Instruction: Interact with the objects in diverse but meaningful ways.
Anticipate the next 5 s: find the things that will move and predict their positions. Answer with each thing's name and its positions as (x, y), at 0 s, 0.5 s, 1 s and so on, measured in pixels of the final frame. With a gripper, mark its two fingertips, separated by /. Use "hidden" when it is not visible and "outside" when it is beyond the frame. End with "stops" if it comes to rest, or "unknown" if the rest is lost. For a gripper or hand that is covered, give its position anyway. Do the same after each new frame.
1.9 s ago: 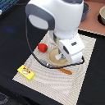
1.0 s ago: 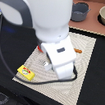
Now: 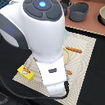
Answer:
robot gripper: (52, 82)/(50, 75) (52, 83)/(50, 74) (53, 84)/(49, 72) (52, 80)/(50, 66) (54, 70)/(52, 56) (54, 65)/(54, 51) (53, 62)/(55, 48) (50, 59)/(54, 46) (47, 54)/(53, 42) (44, 49)/(51, 38) (41, 49)/(50, 38)

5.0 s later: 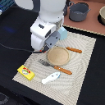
red toy tomato: (43, 48) (43, 48) hidden hidden hidden hidden (64, 47) (64, 50) (64, 51) (64, 53) (63, 55)
robot gripper: (41, 49)/(50, 38) (40, 51)/(50, 41) (39, 53)/(48, 43) (39, 52)/(46, 44) (40, 52)/(47, 45) (49, 51)/(56, 46) (57, 51)/(65, 46) (59, 53)/(68, 48) (57, 53)/(68, 47) (54, 52)/(68, 45) (50, 53)/(66, 45)

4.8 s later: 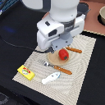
red toy tomato: (64, 54) (62, 55) (61, 55) (60, 56) (59, 56) (58, 56) (58, 56) (59, 56) (61, 56) (63, 55) (65, 55)
robot gripper: (53, 52)/(68, 45) (46, 53)/(62, 45) (39, 55)/(56, 47) (31, 64)/(47, 53) (25, 72)/(38, 59) (23, 78)/(33, 65) (21, 80)/(30, 69) (21, 78)/(27, 71) (23, 77)/(28, 71) (35, 68)/(40, 62) (48, 56)/(51, 49)

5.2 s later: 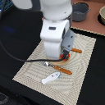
yellow butter box: (56, 46) (65, 38) (71, 32) (75, 29) (78, 28) (78, 36) (79, 40) stops
robot gripper: (55, 49)/(57, 43) (66, 41)/(66, 35) (74, 34)/(73, 29) (78, 32)/(78, 26) (81, 31)/(80, 25) (82, 35)/(80, 26) (81, 35)/(77, 24) (77, 31)/(71, 21) (74, 29)/(67, 20) (72, 30)/(65, 21) (70, 30)/(63, 21)

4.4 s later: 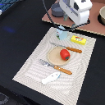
light blue milk carton: (62, 33) (62, 33) (62, 33) (62, 33) (61, 32) (60, 32) (54, 34) (47, 39) (41, 44) (37, 46) (36, 45)
robot gripper: (73, 30)/(65, 20) (71, 30)/(64, 21) (69, 31)/(62, 22) (67, 31)/(61, 23) (66, 31)/(61, 25) (64, 31)/(60, 25) (57, 31)/(54, 25) (51, 37)/(48, 31) (45, 43)/(43, 36) (41, 46)/(40, 38) (40, 46)/(39, 37)

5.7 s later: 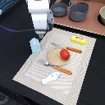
robot gripper: (41, 38)/(41, 26) (43, 36)/(44, 23) (45, 47)/(46, 32) (42, 58)/(44, 43) (43, 69)/(44, 54) (44, 81)/(44, 66) (45, 86)/(45, 71) (48, 85)/(46, 71) (50, 84)/(48, 71) (50, 81)/(49, 75) (49, 82)/(48, 75)

